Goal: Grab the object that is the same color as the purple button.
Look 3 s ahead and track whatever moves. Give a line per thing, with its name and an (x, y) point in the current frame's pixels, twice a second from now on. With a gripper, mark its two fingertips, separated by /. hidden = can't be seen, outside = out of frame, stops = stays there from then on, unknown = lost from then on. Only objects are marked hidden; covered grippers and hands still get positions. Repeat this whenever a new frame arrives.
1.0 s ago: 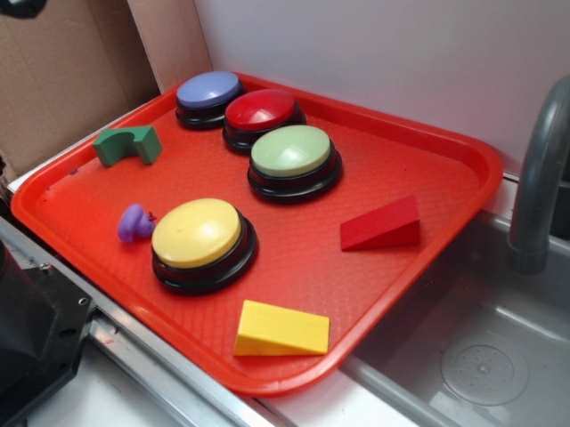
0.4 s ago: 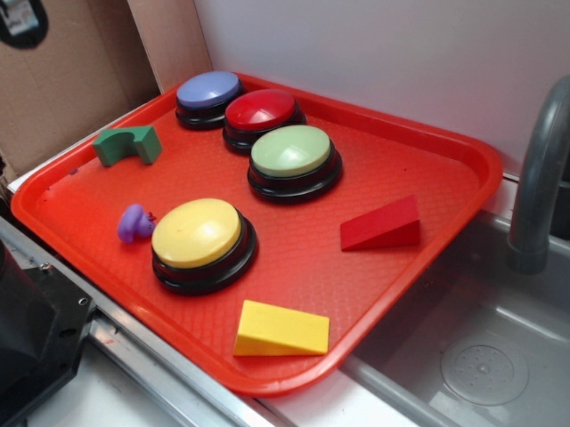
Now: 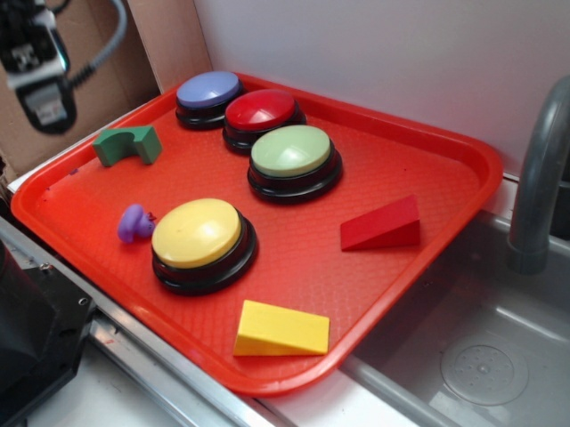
purple rubber duck: (136, 223) (136, 223) (136, 223) (137, 223) (129, 197) (106, 136) (92, 100)
robot's right gripper: (65, 83)/(73, 120) (124, 154)/(108, 201) (143, 185)/(123, 234) (154, 213)/(133, 258) (145, 215)/(130, 248) (107, 140)/(114, 165) (97, 74)/(127, 86)

